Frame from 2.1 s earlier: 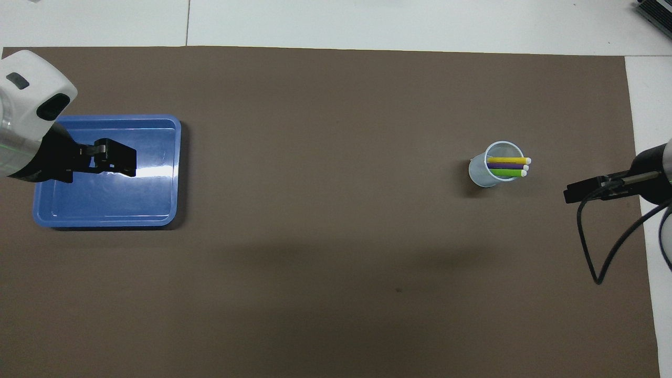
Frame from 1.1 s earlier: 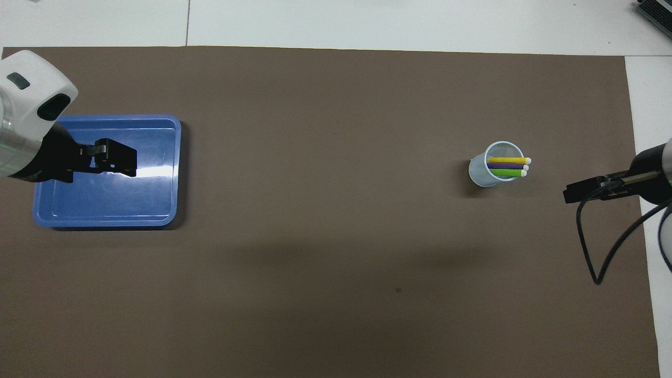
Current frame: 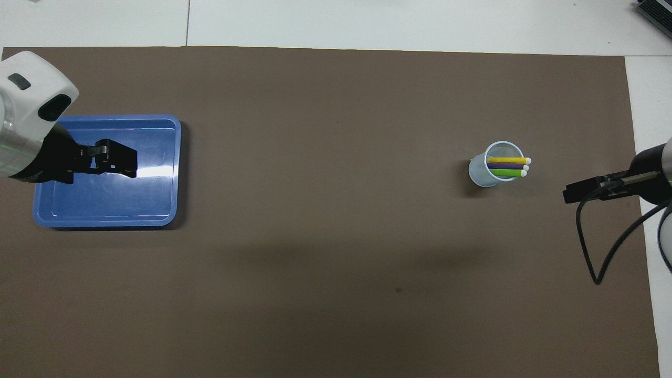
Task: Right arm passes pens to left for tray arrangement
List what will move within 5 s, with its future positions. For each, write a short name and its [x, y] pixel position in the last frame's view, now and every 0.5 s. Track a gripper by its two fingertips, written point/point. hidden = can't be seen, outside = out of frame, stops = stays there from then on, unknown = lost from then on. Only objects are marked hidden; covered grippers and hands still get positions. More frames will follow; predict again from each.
robot's left gripper: [131, 170]/[72, 177] [166, 178]/[111, 198] [200, 169]/[161, 206] [227, 169]/[202, 214] [253, 164]/[240, 211] [267, 164]/[254, 209] [289, 162]/[281, 208] stops
robot's right gripper: [619, 189]/[568, 196] [622, 189]/[570, 196] [645, 190]/[591, 198] [602, 192]/[558, 195] [557, 181]/[522, 174] [542, 180]/[519, 173] [530, 176]/[512, 171] [523, 174]/[506, 168] [521, 174]/[507, 169] stops

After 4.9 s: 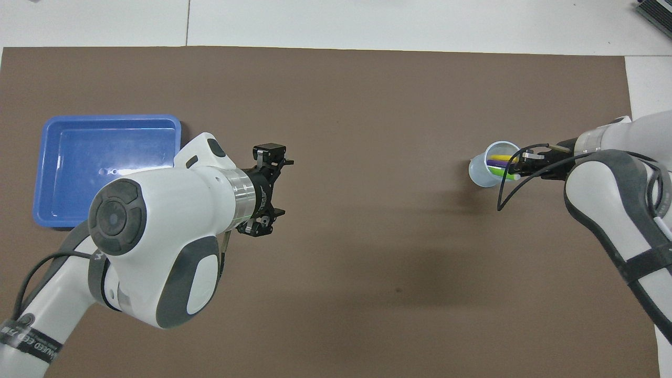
green pen: [502, 172] [506, 172] [521, 175] [535, 181] [460, 175] [395, 175] [367, 171] [361, 167] stops
robot's left gripper: [288, 161]/[281, 207] [287, 160]/[281, 206] [286, 158]/[283, 204] [288, 154]/[287, 202] [307, 160]/[309, 208] [341, 160]/[349, 209] [367, 162]/[377, 211] [359, 152]/[371, 197] [366, 156]/[373, 180] [366, 159]/[369, 169] [367, 159]/[369, 168]
robot's right gripper: [517, 172]/[511, 170] [522, 170]/[516, 168] [545, 171]/[538, 169] [563, 178]/[557, 174] [470, 169]/[463, 164] [418, 172]/[412, 166] [390, 169]/[385, 162] stops

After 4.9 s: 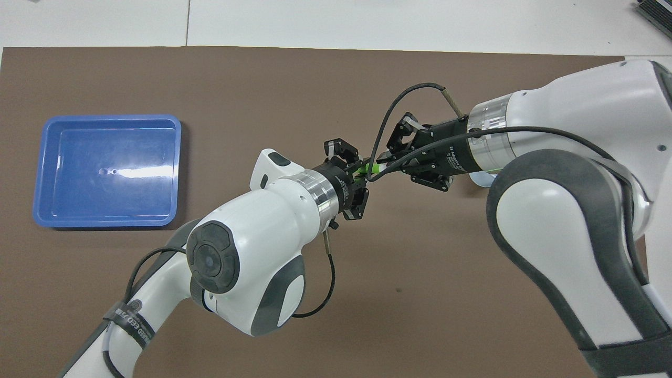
green pen: [361, 168] [358, 167] [300, 147] [236, 145] [172, 153] [114, 157] [73, 159] [64, 161] [70, 165] [78, 170] [80, 171]
robot's left gripper: [367, 159]/[369, 168] [364, 158]/[366, 167] [303, 134]/[303, 143] [237, 133]/[234, 142] [178, 145]/[172, 150] [116, 157]/[107, 159] [77, 160]/[69, 161] [68, 161]/[60, 160] [76, 165]/[69, 165] [79, 169]/[71, 168] [87, 170]/[67, 169]
robot's right gripper: [386, 167]/[381, 160] [399, 176]/[376, 145] [480, 165]/[446, 133] [584, 169]/[536, 158] [609, 172]/[557, 168] [609, 176]/[557, 173] [606, 177]/[554, 174] stops

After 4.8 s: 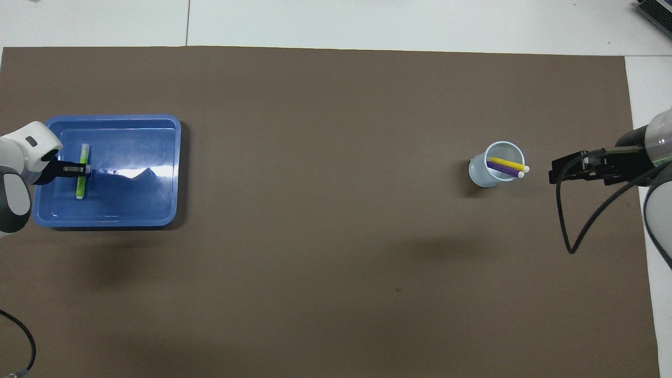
green pen: [83, 171] [73, 171] [62, 171] [57, 171] hidden hidden [57, 171] stops
robot's left gripper: [86, 171]/[69, 170] [81, 157]/[58, 155] [105, 138]/[81, 142] [151, 132]/[127, 146] [213, 132]/[192, 157] [268, 139]/[250, 173] [317, 141]/[304, 188] [332, 155]/[323, 201] [331, 157]/[322, 203] [332, 164]/[323, 210] [332, 164]/[323, 210]
robot's right gripper: [604, 179]/[553, 178] [604, 179]/[553, 177] [604, 179]/[552, 178] [603, 179]/[551, 178] [605, 178]/[553, 177] [611, 162]/[563, 164] [567, 158]/[528, 148] [552, 170]/[519, 157] [539, 173]/[517, 162] [535, 174]/[516, 164] [533, 174]/[516, 166]

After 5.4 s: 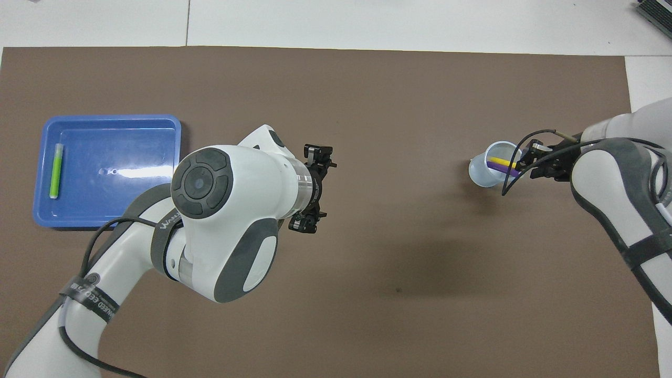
yellow pen: [504, 163] [504, 163] [506, 163] [513, 165] [535, 172] [474, 172] [419, 167] [390, 165] stops
robot's left gripper: [331, 165]/[323, 210] [331, 163]/[323, 208] [331, 163]/[322, 208] [331, 162]/[323, 207] [331, 160]/[323, 205] [333, 153]/[332, 200] [370, 159]/[375, 208] [379, 143]/[390, 193] [384, 142]/[396, 185] [392, 159]/[395, 170] [393, 159]/[395, 169]
robot's right gripper: [532, 174]/[518, 166] [529, 172]/[520, 167] [528, 170]/[522, 167] [534, 170]/[527, 167] [568, 178]/[560, 174] [510, 179]/[503, 174] [411, 175]/[404, 169] [416, 173]/[409, 166] [413, 173]/[406, 166] [412, 171]/[406, 164] [422, 178]/[400, 156]

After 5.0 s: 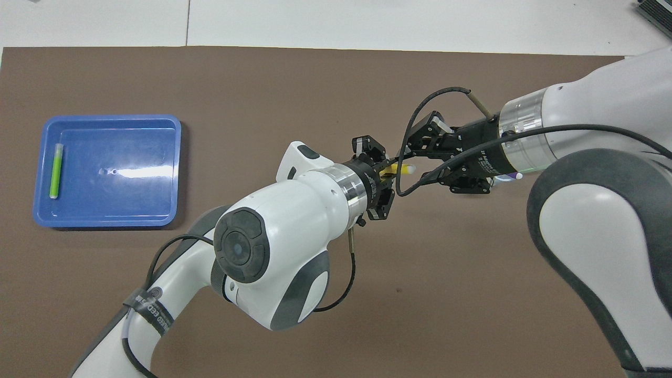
yellow pen: [391, 169] [373, 175] [263, 148] [157, 136] [99, 146] [74, 149] [79, 158] [85, 173] [91, 178] [96, 178] [97, 178]
robot's left gripper: [393, 159]/[395, 169] [376, 167]/[375, 176] [261, 134]/[258, 142] [162, 132]/[157, 138] [110, 142]/[102, 146] [74, 146]/[66, 148] [91, 156]/[83, 158] [92, 179]/[84, 179] [96, 178]/[88, 179] [104, 178]/[81, 180] [97, 147]/[73, 151]
robot's right gripper: [421, 178]/[400, 157] [491, 163]/[455, 134] [565, 161]/[519, 153] [595, 162]/[548, 158] [589, 165]/[541, 162] stops

